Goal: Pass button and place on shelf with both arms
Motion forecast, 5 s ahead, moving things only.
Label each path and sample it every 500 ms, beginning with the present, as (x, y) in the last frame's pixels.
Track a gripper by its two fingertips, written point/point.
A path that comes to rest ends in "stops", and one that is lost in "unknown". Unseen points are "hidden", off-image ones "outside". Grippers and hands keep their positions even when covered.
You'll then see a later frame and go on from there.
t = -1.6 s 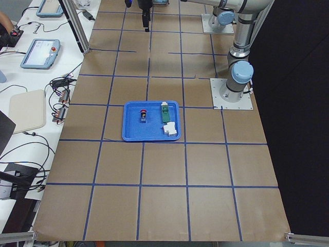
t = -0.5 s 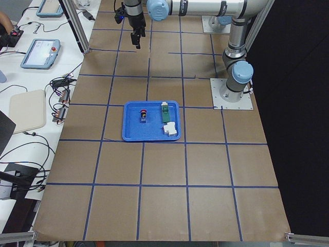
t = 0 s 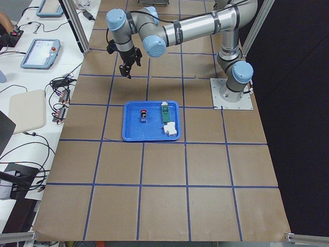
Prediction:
red push button: (143, 116) (143, 116) (143, 116) (143, 113) (142, 111) (141, 106) (138, 72) hidden hidden hidden hidden
robot's left gripper: (130, 78)/(139, 67) (131, 103)/(143, 94) (134, 113)/(148, 109) (137, 118)/(150, 115) (143, 118)/(147, 117) (140, 106)/(145, 106) (138, 70)/(143, 70) (140, 46)/(145, 45) (141, 29)/(146, 29) (146, 8)/(150, 8) outside

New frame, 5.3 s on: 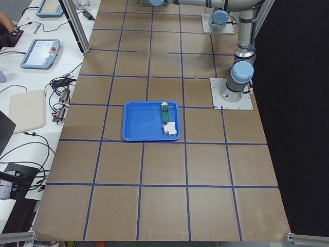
robot's left gripper: outside outside outside outside outside outside outside outside outside (138, 12)/(150, 8) (138, 27)/(147, 19)

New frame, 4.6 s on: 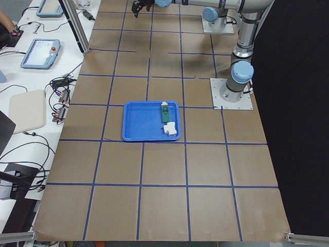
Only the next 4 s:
robot's left gripper: (137, 17)/(148, 11) (141, 30)/(149, 21) (153, 36)/(159, 26) (158, 38)/(161, 28) (154, 37)/(158, 27) (150, 36)/(154, 27) stops

